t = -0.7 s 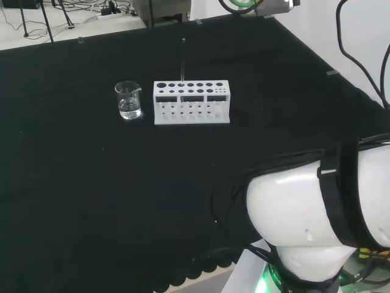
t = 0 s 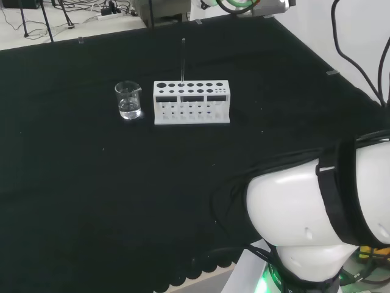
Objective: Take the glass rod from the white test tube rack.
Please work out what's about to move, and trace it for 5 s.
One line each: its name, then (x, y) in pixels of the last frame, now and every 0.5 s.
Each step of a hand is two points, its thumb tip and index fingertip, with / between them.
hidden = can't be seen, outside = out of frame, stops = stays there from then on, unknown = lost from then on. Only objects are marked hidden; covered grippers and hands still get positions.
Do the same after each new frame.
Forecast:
robot hand: outside outside outside outside outside (174, 16)/(167, 12) (173, 24)/(167, 19) (178, 34)/(172, 29) (180, 46)/(175, 41) (181, 52)/(175, 49) (182, 53)/(176, 50)

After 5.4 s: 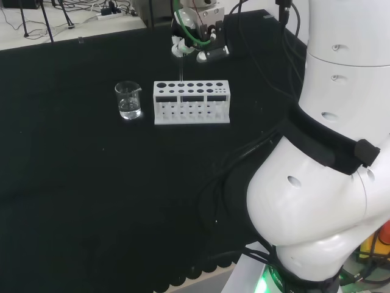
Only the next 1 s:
clear glass rod: (181, 75) (177, 56) (174, 42)
robot hand: (183, 52)/(177, 51) (179, 34)/(173, 33) (175, 20)/(169, 18)

